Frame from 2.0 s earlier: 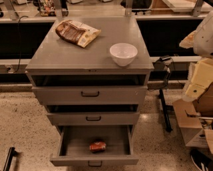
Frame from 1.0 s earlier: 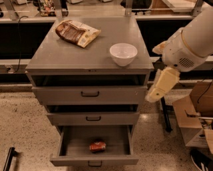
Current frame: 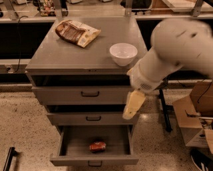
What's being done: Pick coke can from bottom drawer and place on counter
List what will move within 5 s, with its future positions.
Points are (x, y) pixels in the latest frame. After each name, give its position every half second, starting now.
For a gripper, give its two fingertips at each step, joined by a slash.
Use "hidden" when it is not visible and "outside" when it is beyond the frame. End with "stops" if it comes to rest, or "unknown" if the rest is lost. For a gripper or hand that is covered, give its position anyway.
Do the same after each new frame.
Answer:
robot gripper with yellow fingers: (126, 117)/(127, 73) (118, 125)/(120, 82) (110, 132)/(112, 92) (101, 142)/(103, 103) (95, 145)/(99, 106) (93, 145)/(97, 107) (92, 147)/(96, 114) (93, 148)/(96, 117) (95, 149)/(98, 118) (96, 149)/(99, 118) (97, 150)/(101, 118)

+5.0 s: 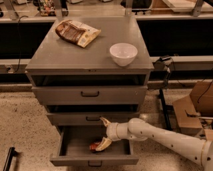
robot gripper with yellow fingers: (97, 150)/(101, 118) (99, 147)/(102, 123) (101, 148)/(104, 128) (99, 152)/(104, 129) (98, 155)/(104, 129) (98, 153)/(104, 130) (98, 150)/(102, 132) (97, 151)/(101, 133) (97, 152)/(100, 134) (97, 153)/(99, 136) (97, 150)/(98, 139)

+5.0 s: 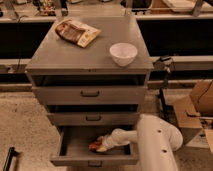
red coke can: (98, 145) (97, 145) (97, 146) (97, 146) (97, 146) (98, 144) (101, 143) (103, 142) (103, 137) (102, 129) (101, 121)
robot gripper with yellow fingers: (97, 150)/(98, 139) (97, 150)/(98, 140) (97, 151)/(98, 140) (97, 151)/(98, 140) (98, 151)/(98, 140) (98, 150)/(98, 138) (101, 149)/(101, 137) (104, 149)/(103, 135) (105, 144)/(103, 130) (105, 136)/(102, 121) (104, 128)/(100, 112)

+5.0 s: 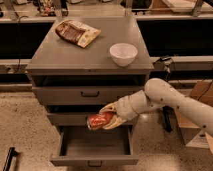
red coke can: (101, 121) (96, 111) (90, 101) (85, 92) (82, 83) (81, 75) (82, 68) (83, 66) (84, 65) (85, 65) (87, 64)
robot gripper with yellow fingers: (104, 128)/(100, 112) (99, 118)/(95, 102) (94, 108)/(89, 92) (88, 98)/(84, 82) (84, 89)/(81, 74) (82, 80)/(80, 66) (82, 73)/(81, 60) (82, 71)/(82, 58) (83, 70)/(83, 57) (85, 70)/(85, 57) (86, 69)/(86, 56)

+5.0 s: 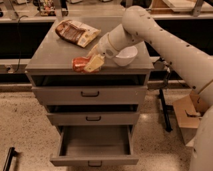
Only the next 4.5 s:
red coke can: (87, 64) (85, 56) (82, 52) (77, 54) (75, 55) stops
robot gripper with yellow fingers: (86, 69)/(86, 56) (84, 61)/(85, 47) (81, 56)/(84, 43) (76, 58)/(79, 46) (74, 59)/(77, 46) (73, 59)/(75, 47) (73, 59)/(75, 46) (73, 65)/(79, 40) (76, 64)/(82, 35) (78, 62)/(85, 32)

